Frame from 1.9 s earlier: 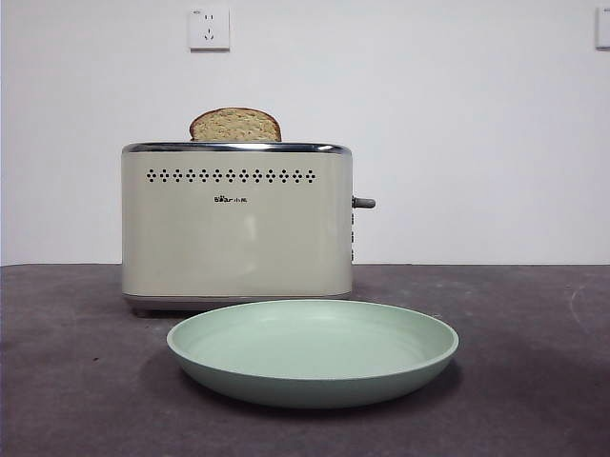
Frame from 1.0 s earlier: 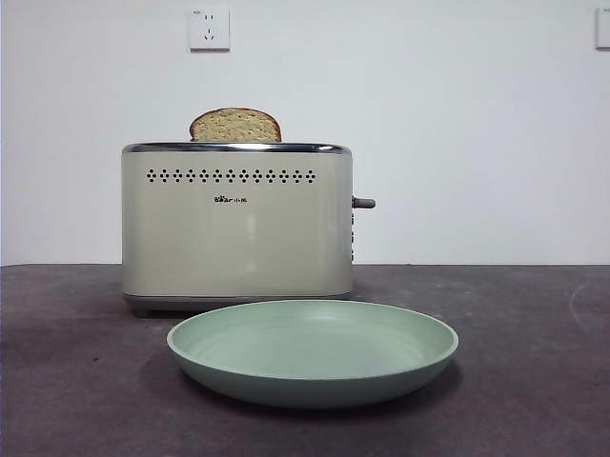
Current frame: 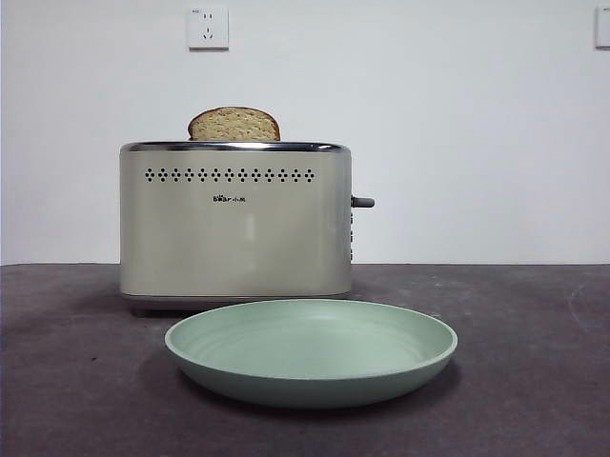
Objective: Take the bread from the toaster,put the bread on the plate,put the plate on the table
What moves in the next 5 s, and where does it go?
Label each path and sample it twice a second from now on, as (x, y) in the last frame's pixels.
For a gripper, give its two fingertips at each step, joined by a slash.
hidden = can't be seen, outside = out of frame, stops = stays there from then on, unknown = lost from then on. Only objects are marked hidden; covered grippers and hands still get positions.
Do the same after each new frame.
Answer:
slice of bread: (234, 168) (234, 168) (234, 168) (234, 168) (221, 95) hidden hidden hidden (80, 7) (59, 6) (73, 12)
light green plate: (314, 351) (314, 351) (314, 351) (314, 351) (314, 351) (314, 351) (314, 351) (314, 351) (314, 351) (315, 352) (322, 342)
left gripper: outside (211, 4)/(190, 20) (232, 67)/(213, 76) (241, 126)/(231, 124) (220, 50)/(211, 46) outside outside outside outside outside outside
right gripper: outside outside outside outside outside (507, 55)/(545, 95) (477, 158)/(517, 189) (435, 237)/(475, 265) (412, 294)/(456, 319) (423, 334)/(460, 348) (428, 325)/(439, 325)

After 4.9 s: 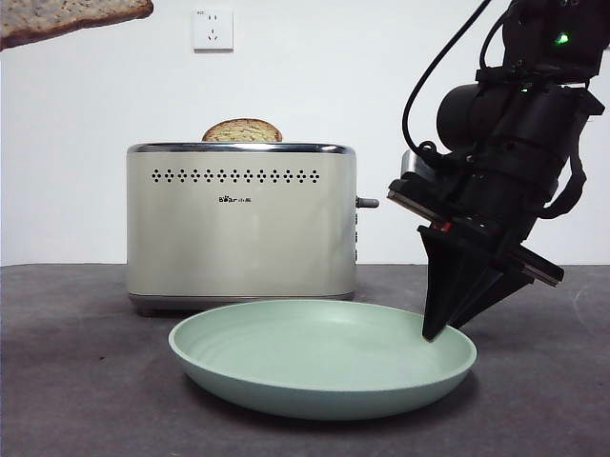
slice of bread: (59, 10) (127, 22) (258, 64) (350, 117) (365, 159) (378, 189) (423, 287) (413, 331) (412, 339) stops
light green plate: (322, 357) (324, 285) (344, 207) (357, 167) (355, 177) (371, 199) (421, 290) (412, 338) (410, 347) stops
left gripper: outside outside outside (302, 69)/(281, 86) (322, 107)/(284, 128) (332, 79)/(279, 114) outside outside outside outside outside
right gripper: (428, 339)/(438, 339) (430, 272)/(440, 272) (456, 199)/(464, 201) (470, 156)/(479, 157) (468, 156)/(476, 158) (479, 174)/(487, 176) (512, 257)/(521, 258) (505, 323)/(514, 323) (480, 322)/(533, 332) (466, 170)/(519, 195) (463, 28)/(504, 38)

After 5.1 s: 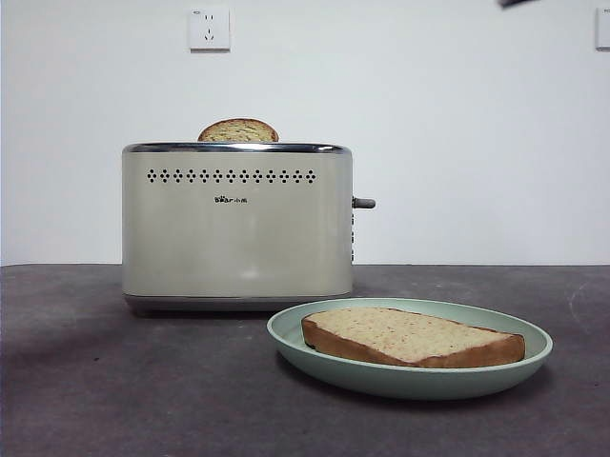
right gripper: (462, 0)/(501, 6) outside outside outside outside outside outside outside outside outside (505, 0)/(539, 7)

